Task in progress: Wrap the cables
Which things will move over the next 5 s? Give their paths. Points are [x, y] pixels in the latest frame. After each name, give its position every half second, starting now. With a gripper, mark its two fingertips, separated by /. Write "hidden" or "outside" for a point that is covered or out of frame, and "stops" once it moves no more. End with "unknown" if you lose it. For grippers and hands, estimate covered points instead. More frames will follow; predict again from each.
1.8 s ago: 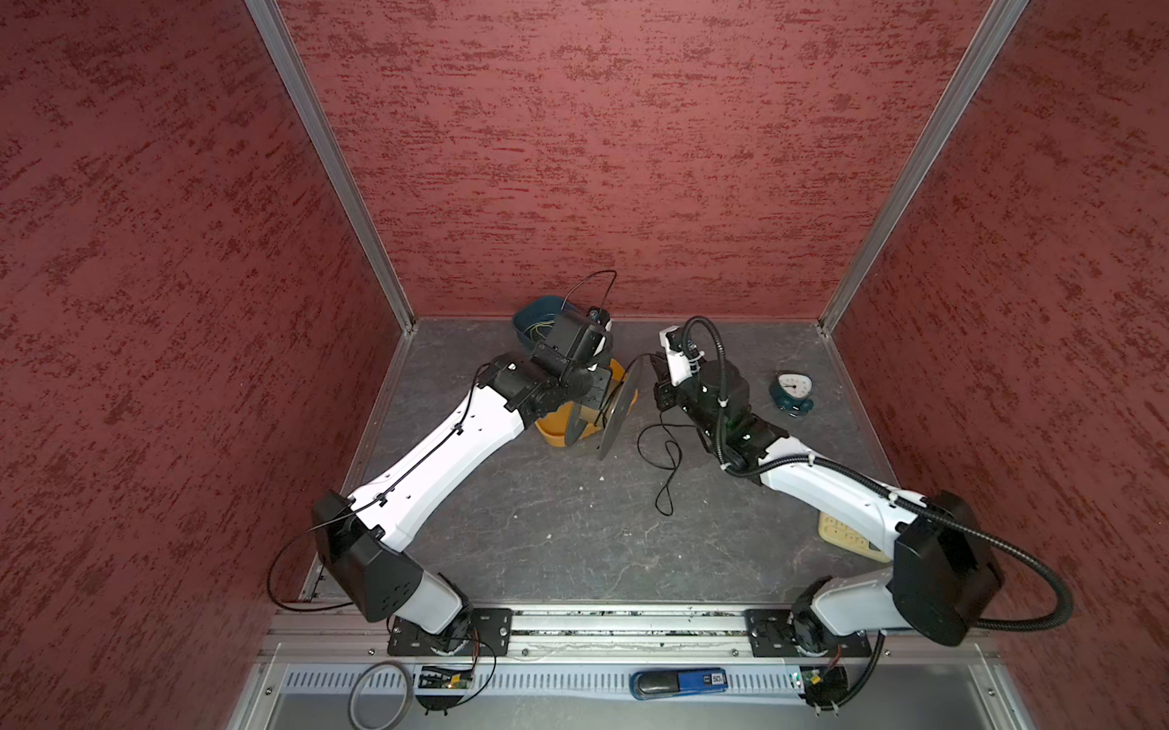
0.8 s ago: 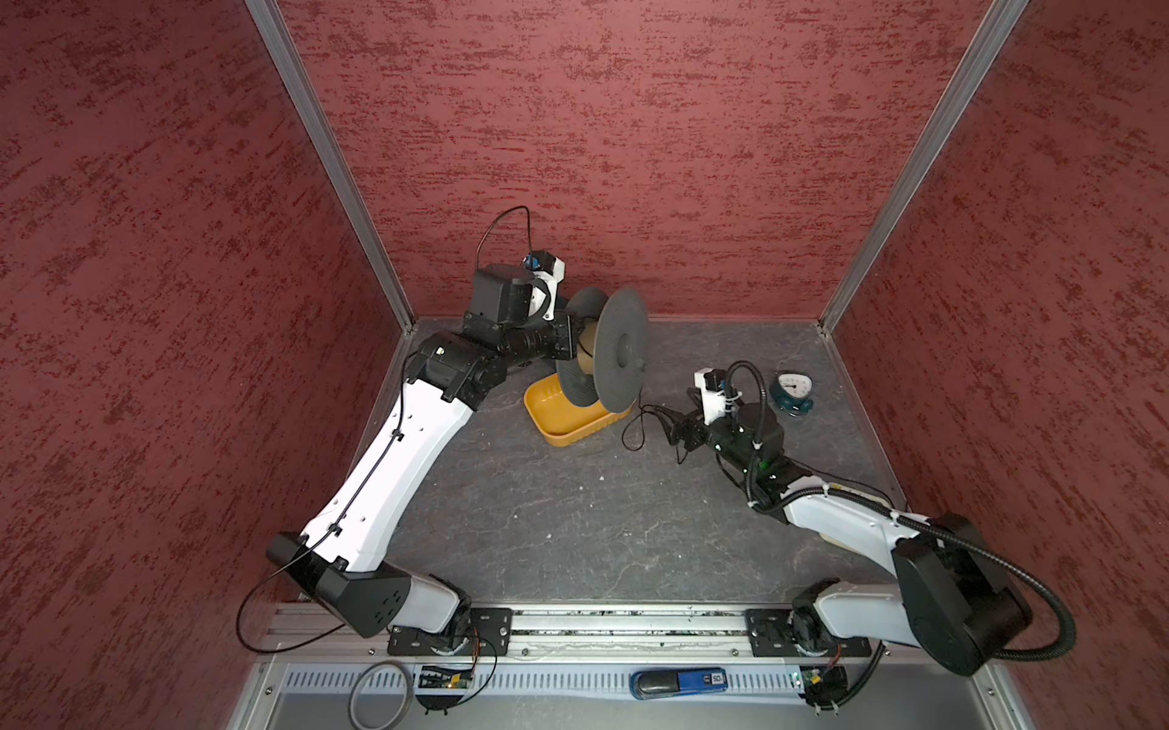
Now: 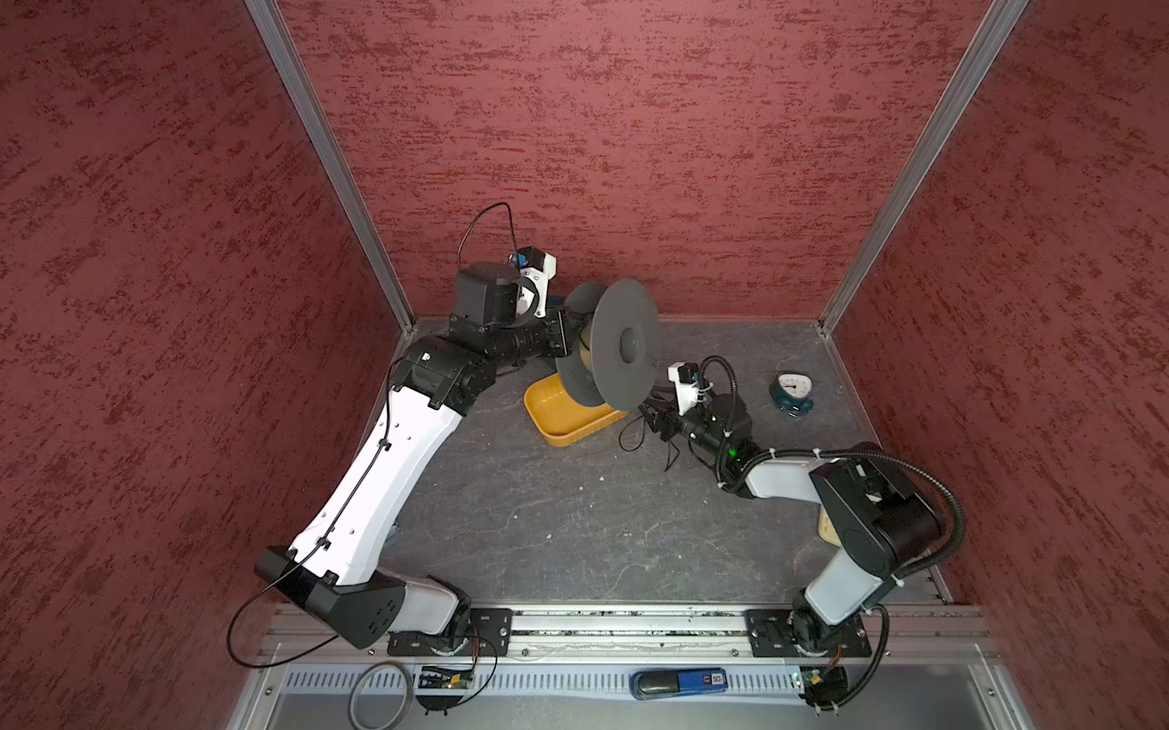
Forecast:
grey cable spool: [610, 345] [605, 341] [598, 340] [602, 355] [612, 365] [612, 370] [606, 388] [608, 392] [602, 396] [595, 400] [595, 405]
thin black cable: [652, 423] [649, 430] [647, 445] [647, 447] [658, 438] [661, 435] [668, 422] [672, 410] [681, 423] [690, 438] [690, 443]
robot's left gripper: [582, 320]/[584, 320] [577, 319]/[579, 319] [572, 323]/[574, 323] [584, 328]/[587, 328] [593, 332]/[596, 333] [601, 343]/[604, 344] [598, 364]/[600, 365] [602, 374]/[604, 375] [597, 384]/[599, 385] [584, 369]/[586, 370] [587, 375]/[589, 376]
robot's right gripper: [636, 397]/[650, 388] [643, 401]/[644, 400] [619, 429]/[620, 428] [605, 415]/[606, 415] [633, 395]/[634, 394] [640, 383]/[644, 382] [648, 374]/[656, 371] [651, 360]/[659, 357] [663, 361]/[677, 358] [670, 396]/[700, 383] [641, 402]/[652, 392]

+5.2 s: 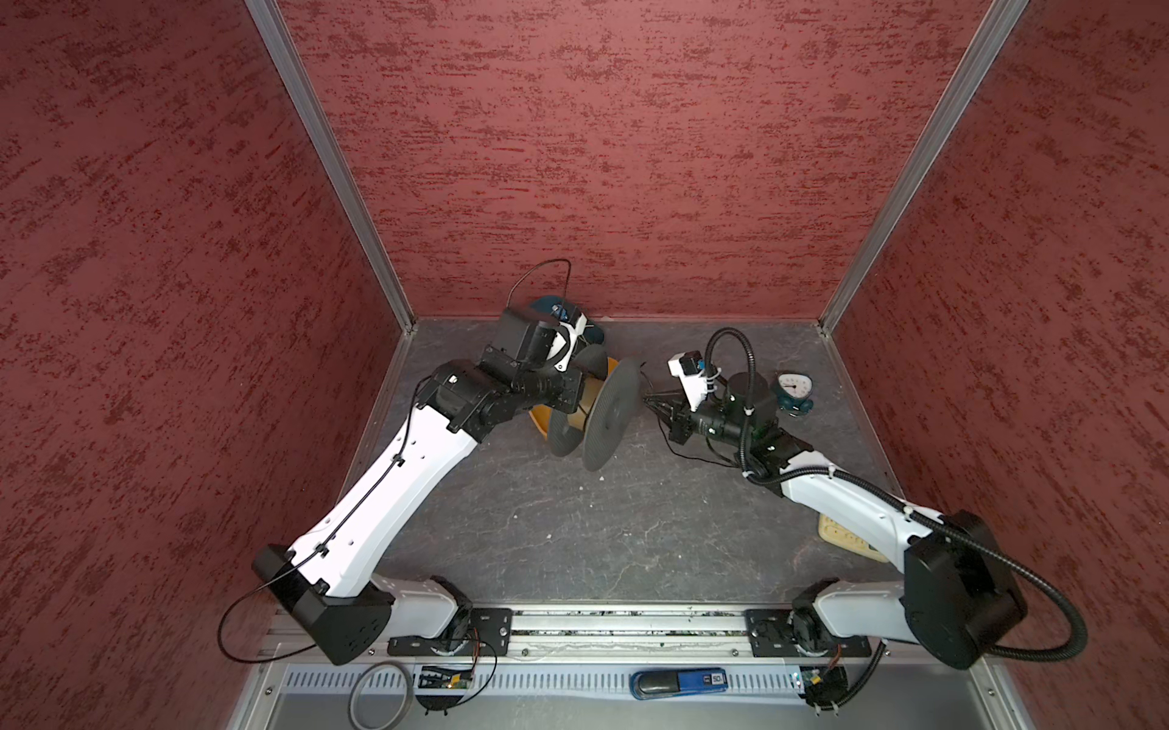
grey cable spool: [595, 407] [543, 394] [500, 378] [510, 378] [543, 370] [559, 371] [576, 372] [585, 370] [588, 373] [578, 365] [564, 353]
thin black cable: [690, 445] [703, 398] [712, 394] [712, 404] [694, 411] [693, 421] [691, 432] [685, 437] [681, 441] [678, 453] [676, 468]
robot's left gripper: [580, 376]/[583, 377] [516, 369]/[518, 369] [460, 367]/[462, 366] [453, 369]/[455, 368] [503, 355]/[505, 355] [534, 351]/[536, 350] [550, 350]/[552, 350] [553, 347]/[555, 347] [556, 350]/[558, 350] [539, 342]/[541, 341] [530, 339]/[531, 338]
robot's right gripper: [644, 399]/[644, 398] [707, 371]/[708, 371] [784, 398]/[784, 399] [810, 404]/[818, 411] [799, 398]/[824, 417] [722, 389]/[747, 388] [677, 408]/[694, 397] [654, 417]/[670, 402] [638, 408]/[649, 394] [636, 410]/[637, 410] [628, 422]/[629, 422]

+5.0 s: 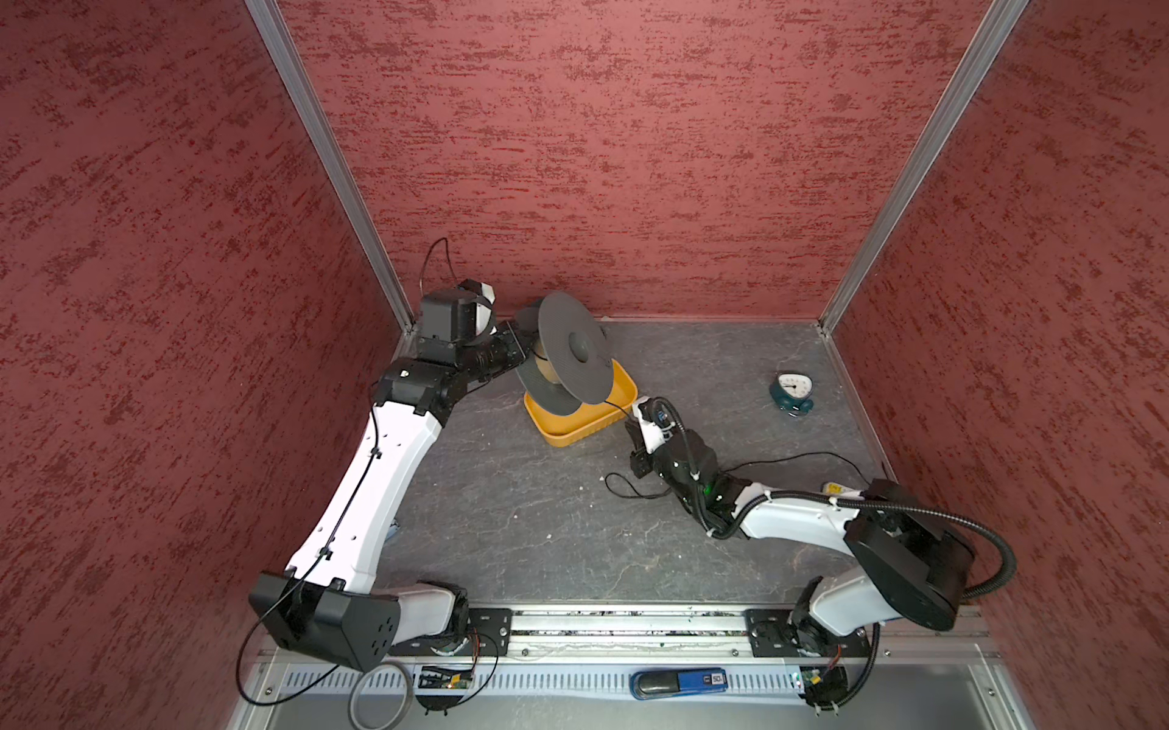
grey cable spool: [563, 352] [578, 357] [590, 368] [596, 380] [599, 391] [595, 404] [593, 409] [596, 401] [597, 396] stops
thin black cable: [676, 469] [682, 472] [682, 466] [682, 447] [694, 437] [705, 419] [711, 408] [704, 408] [692, 410] [679, 413] [673, 412]
robot's left gripper: [531, 339]/[532, 338] [557, 330]/[560, 329] [571, 339]/[574, 339] [583, 351]/[585, 352] [591, 369]/[594, 370] [596, 380]/[598, 381] [582, 380]/[584, 381] [577, 369]/[579, 369] [579, 364]/[581, 364] stops
robot's right gripper: [626, 425]/[627, 424] [603, 438]/[604, 437] [609, 414]/[610, 413] [632, 375]/[633, 374] [649, 358]/[653, 357] [650, 365]/[654, 363] [642, 390]/[651, 385] [646, 404]/[673, 389] [671, 406]/[699, 404] [671, 405]/[690, 417] [675, 418]/[705, 413]

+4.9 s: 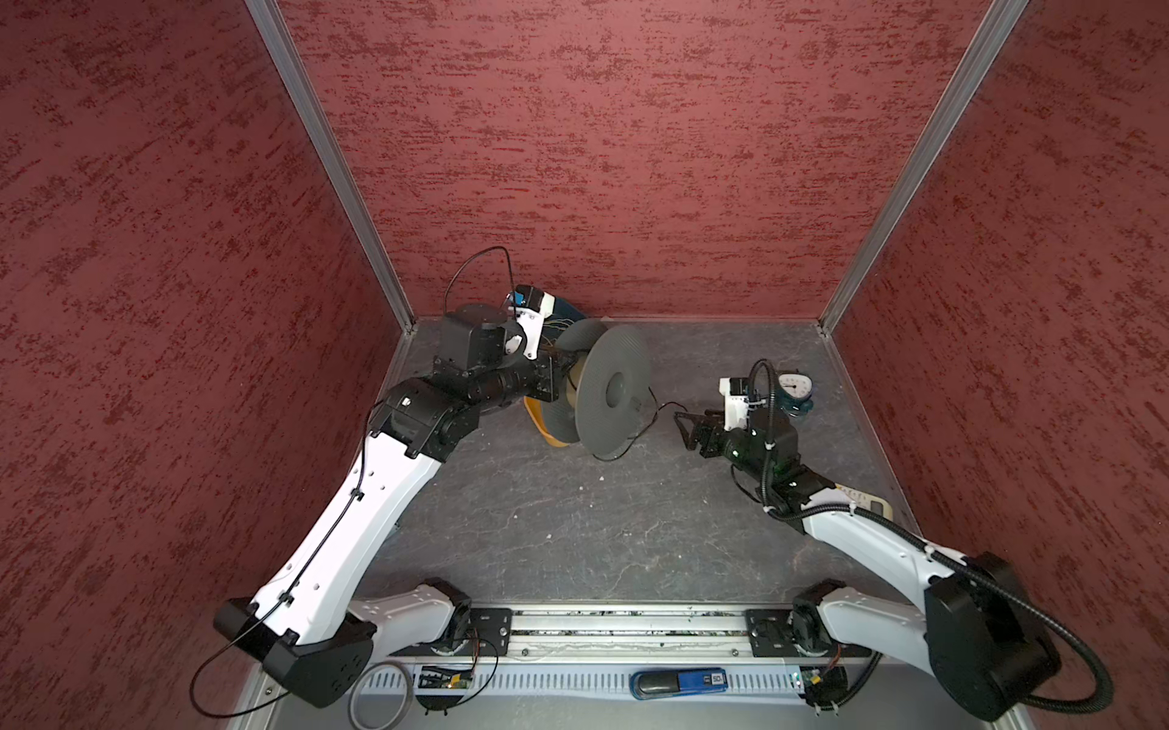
grey cable spool: [597, 387] [603, 389] [566, 367] [476, 352] [484, 349] [522, 347] [552, 351] [561, 352] [570, 358] [569, 374] [575, 375]
thin black cable: [672, 412] [676, 409] [669, 389] [672, 382] [669, 383] [660, 412] [658, 412] [661, 409] [661, 403] [661, 391] [667, 379]
robot's left gripper: [574, 357]/[576, 358] [576, 357]/[578, 358] [536, 344]/[538, 344] [439, 348]/[441, 347] [449, 347]/[450, 346] [480, 331]/[482, 331] [516, 334]/[518, 334] [527, 335]/[528, 335] [535, 335]/[536, 335] [532, 347]/[534, 347] [533, 352]/[535, 352]
robot's right gripper: [675, 415]/[704, 412] [656, 416]/[686, 399] [672, 399]/[673, 398] [767, 406]/[768, 407] [775, 415]/[791, 423] [755, 411]/[786, 421] [674, 403]/[696, 387] [610, 413]/[632, 388] [607, 366]/[629, 361] [633, 362]/[633, 362] [675, 361]/[679, 361]

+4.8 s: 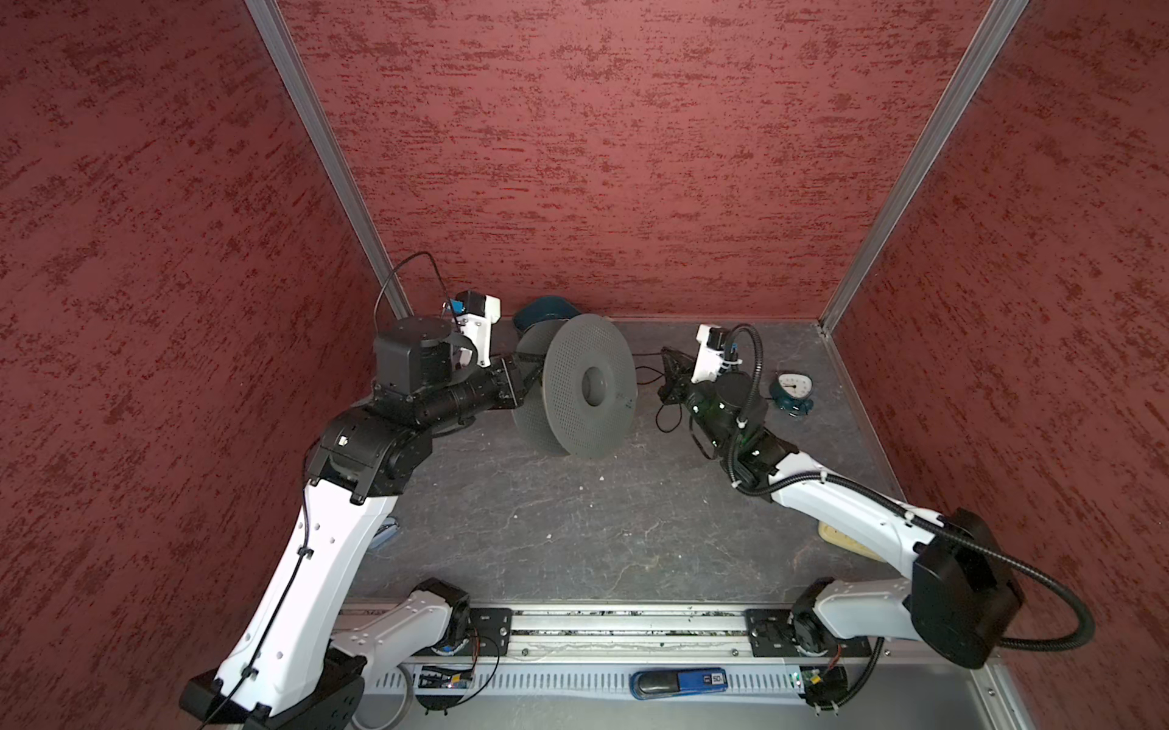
grey cable spool: [575, 385] [575, 360] [559, 334] [556, 325] [562, 328] [575, 346] [592, 371] [608, 396] [620, 393] [630, 381] [639, 363]
thin black cable: [663, 383] [672, 372] [665, 381] [660, 406] [663, 423] [669, 422] [669, 400] [669, 378] [678, 372] [689, 370] [700, 361]
robot's left gripper: [538, 361]/[541, 360] [537, 338]/[539, 337] [520, 319]/[522, 319] [519, 318]/[521, 317] [542, 313]/[544, 313] [557, 324]/[559, 325] [571, 349]/[573, 349] [597, 377]/[599, 378] [600, 387]/[602, 389] [612, 359]/[614, 361] [609, 329]/[611, 331]
robot's right gripper: [666, 349]/[667, 349] [657, 383]/[662, 381] [648, 398]/[648, 398] [614, 441]/[615, 441] [586, 472]/[587, 471] [598, 447]/[599, 446] [644, 382]/[645, 381] [662, 359]/[663, 358] [645, 383]/[646, 383] [684, 398]/[693, 394] [688, 397]/[716, 383]

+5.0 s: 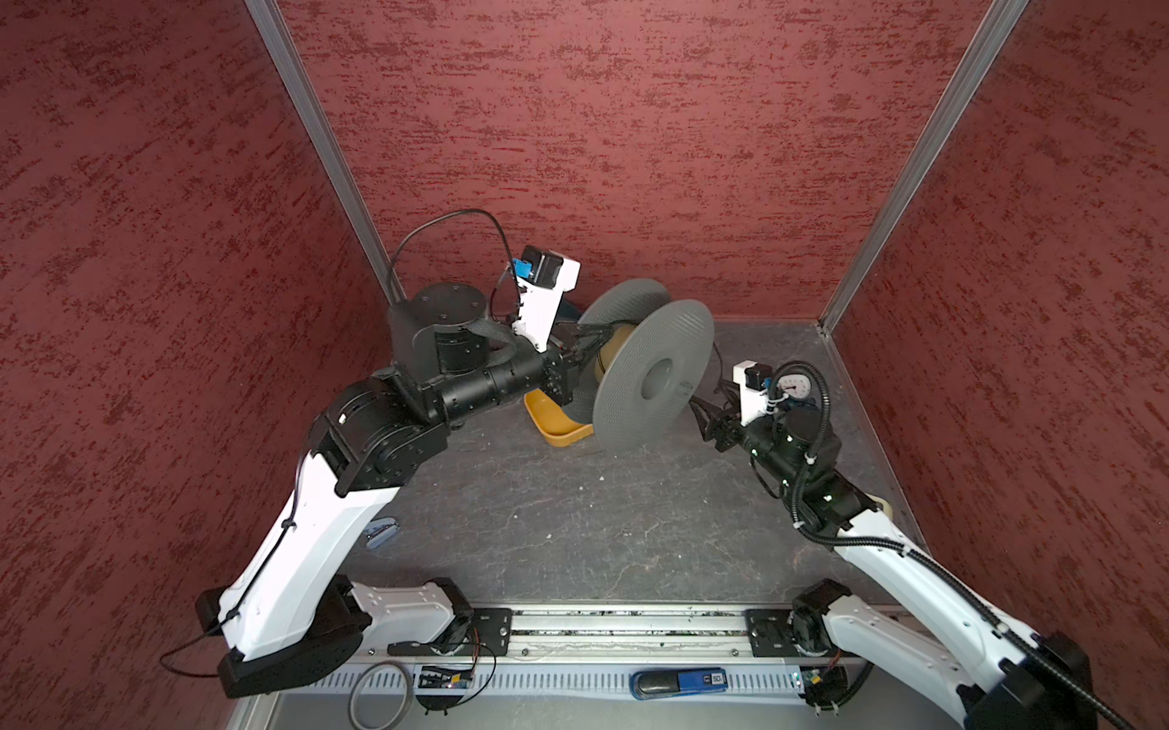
grey cable spool: [639, 363] [630, 343] [608, 339] [612, 334] [612, 319] [612, 305] [614, 311] stops
thin black cable: [700, 361] [701, 361] [621, 443] [562, 482] [631, 474] [700, 465] [646, 470] [592, 474] stops
robot's left gripper: [609, 329]/[611, 331] [591, 306]/[593, 308] [564, 303]/[566, 305] [572, 299]/[575, 301] [575, 291]/[577, 293] [574, 275]/[577, 277] [568, 274]/[571, 275] [581, 286]/[584, 287] stops
robot's right gripper: [688, 397]/[716, 383] [685, 395]/[715, 378] [658, 394]/[677, 377] [660, 404]/[691, 378] [655, 403]/[685, 378] [705, 374]/[752, 369] [719, 378]/[766, 370] [662, 408]/[693, 384] [625, 404]/[646, 384] [619, 400]/[635, 387] [600, 406]/[625, 383]

